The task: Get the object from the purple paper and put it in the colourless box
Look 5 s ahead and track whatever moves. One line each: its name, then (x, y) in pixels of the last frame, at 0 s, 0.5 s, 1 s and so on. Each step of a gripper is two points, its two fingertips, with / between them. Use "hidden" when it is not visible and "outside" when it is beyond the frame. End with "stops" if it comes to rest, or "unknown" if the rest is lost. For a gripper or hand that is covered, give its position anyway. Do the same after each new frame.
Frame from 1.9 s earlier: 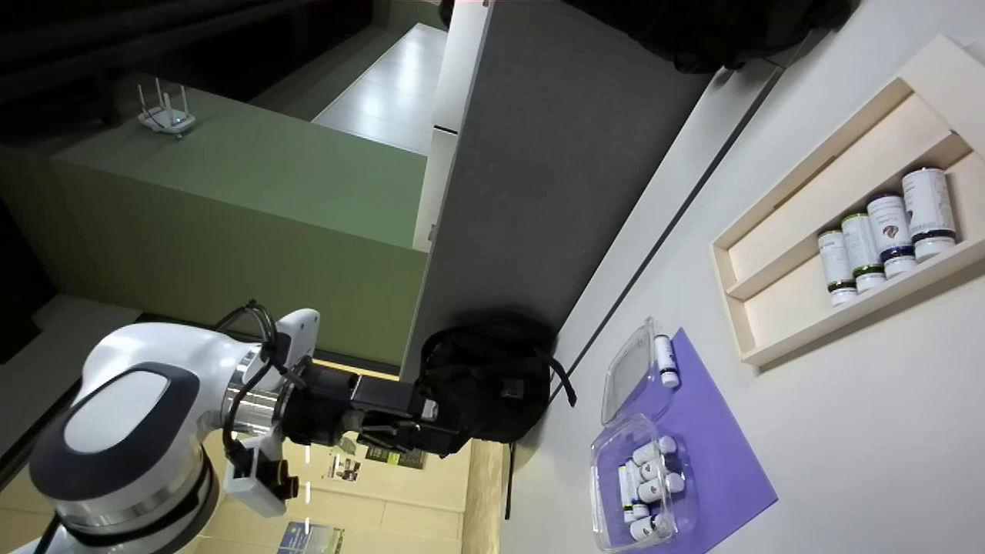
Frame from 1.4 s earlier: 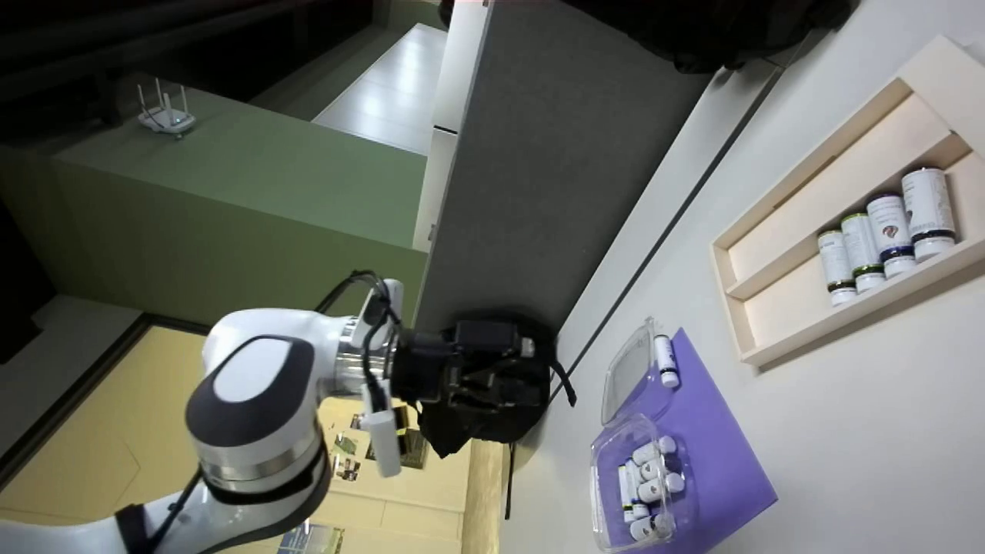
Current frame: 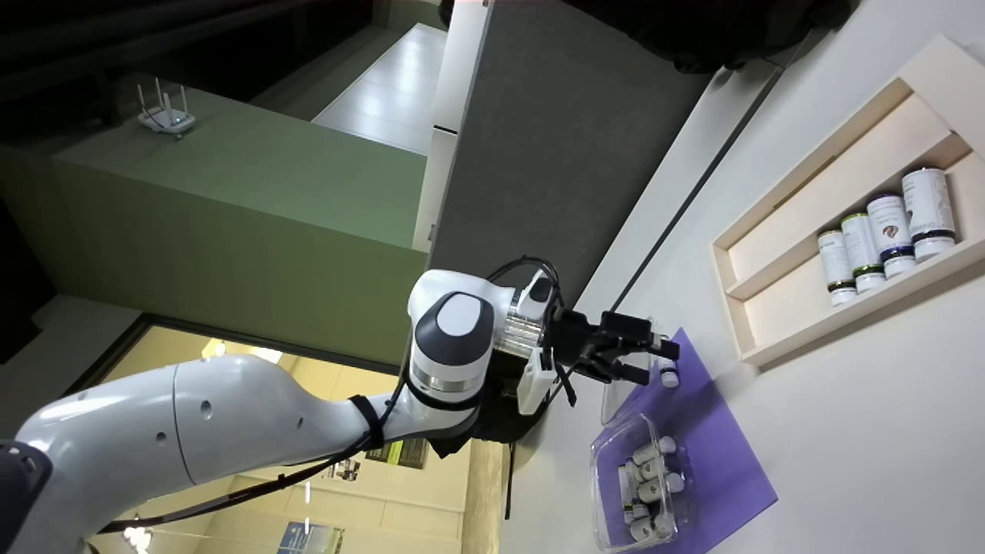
small white bottle with dark band: (665, 360) (665, 360) (665, 360) (663, 359) (656, 356) (652, 356) stops
gripper: (675, 352)/(647, 377) (672, 363)/(646, 387) (690, 370)/(665, 395) (690, 356)/(662, 381) (675, 355)/(646, 378) (668, 341)/(639, 364) (668, 342)/(637, 363) (667, 340)/(636, 359) (668, 325)/(637, 344) (667, 321)/(637, 337) (652, 333)/(624, 339)

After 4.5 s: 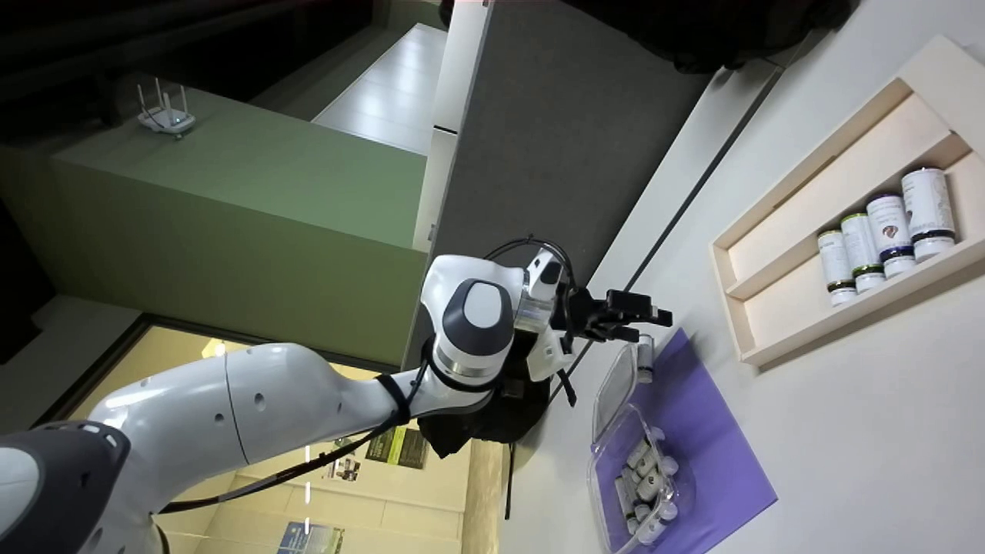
small white bottle with dark band: (645, 359) (645, 359) (645, 359) (649, 360) (653, 361) (659, 367) (661, 376) (658, 390) (651, 395) (647, 394) (642, 395)
gripper: (668, 319)/(637, 336) (653, 334)/(624, 340) (658, 334)/(631, 334) (667, 338)/(640, 338) (675, 340)/(656, 341) (676, 337)/(668, 337) (681, 347)/(671, 348) (678, 364)/(663, 361) (673, 373)/(654, 368) (665, 376)/(643, 371) (653, 387)/(633, 384)

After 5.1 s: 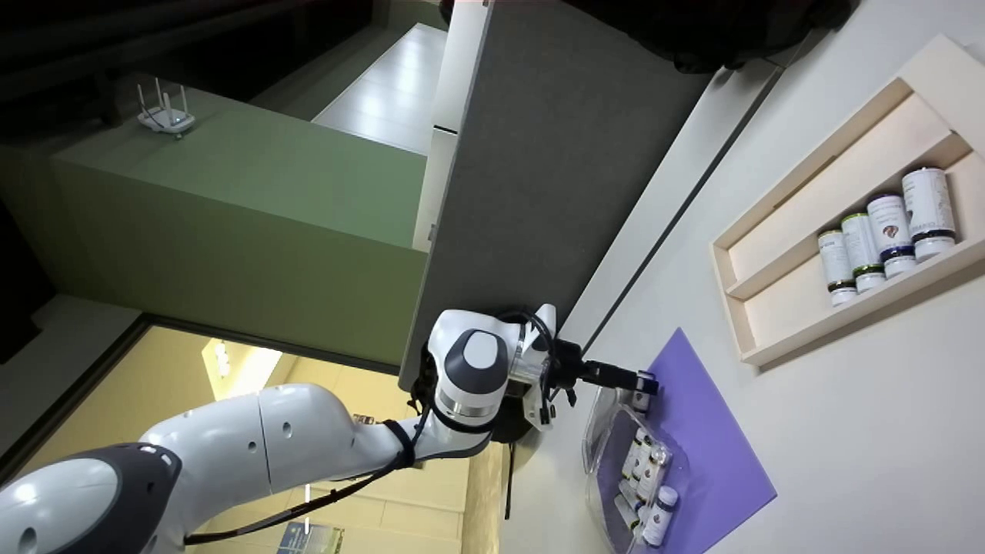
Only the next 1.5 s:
small white bottle with dark band: (642, 396) (642, 392) (596, 370) (576, 420)
gripper: (654, 387)/(635, 385) (651, 379)/(642, 378) (600, 348)/(594, 349) (586, 409)/(581, 410)

